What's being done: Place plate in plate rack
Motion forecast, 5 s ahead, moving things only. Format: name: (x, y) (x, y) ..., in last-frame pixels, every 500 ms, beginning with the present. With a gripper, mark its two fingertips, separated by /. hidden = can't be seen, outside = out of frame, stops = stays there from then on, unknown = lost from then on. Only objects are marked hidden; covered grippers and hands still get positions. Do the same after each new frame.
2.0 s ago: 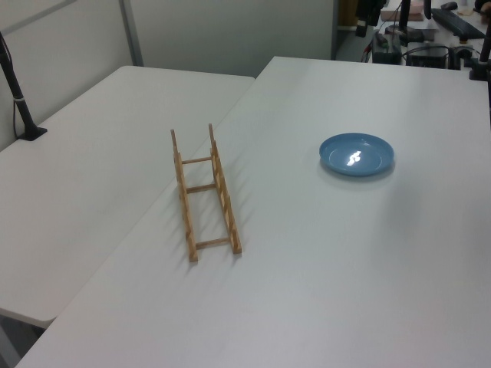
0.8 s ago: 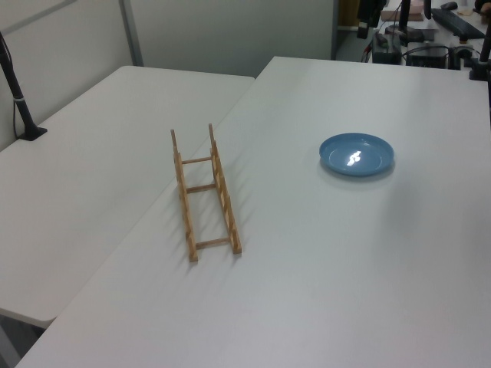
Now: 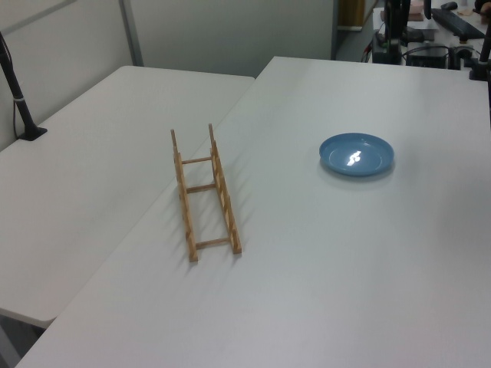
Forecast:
blue plate: (357, 154) (357, 154) (357, 154) (356, 154) (353, 152) (337, 134) (297, 85) (257, 54) (229, 54) (204, 75) (190, 87)
gripper: (388, 39)/(392, 52) (375, 91)/(376, 106) (369, 119)/(366, 134) (370, 132)/(363, 143) (363, 136)/(362, 138) (348, 114)/(347, 115) (313, 60)/(313, 60) (279, 28)/(278, 29) (257, 26)/(255, 27) (236, 52)/(235, 53) (226, 67)/(224, 68)

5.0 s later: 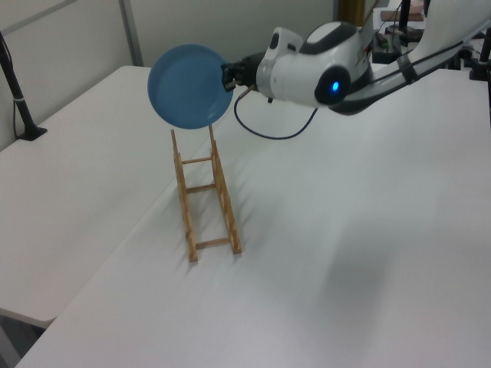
blue plate: (190, 87) (186, 104) (187, 118) (192, 130) stops
gripper: (226, 66)/(224, 67) (221, 84)/(220, 85) (221, 97)/(219, 99) (227, 92)/(213, 102) (253, 45)/(220, 52) (257, 42)/(223, 47) (257, 42)/(223, 47) (258, 42)/(225, 46) (262, 43)/(228, 47) (262, 43)/(228, 47) (270, 48)/(236, 52)

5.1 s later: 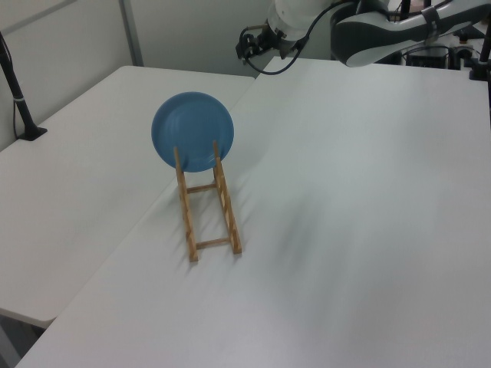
gripper: (280, 55)/(245, 59) (283, 57)/(249, 62) (283, 57)/(249, 62) (293, 69)/(258, 76) (294, 72)/(260, 79) (294, 72)/(260, 79) (294, 72)/(260, 79) (297, 77)/(262, 83) (326, 37)/(293, 41) (335, 40)/(301, 46) (337, 33)/(304, 38)

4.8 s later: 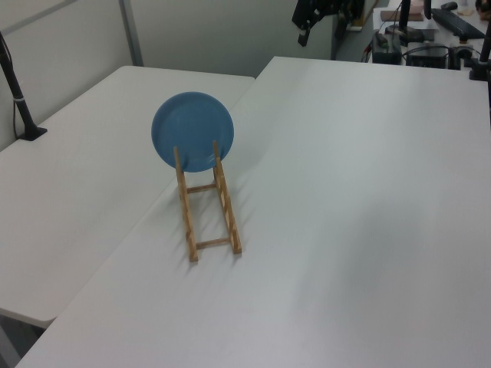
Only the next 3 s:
gripper: (336, 37)/(303, 42) (343, 23)/(309, 28) (361, 11)/(334, 21) (380, 14)/(363, 29) (365, 33)/(351, 46) (362, 35)/(351, 46) (362, 37)/(351, 48)

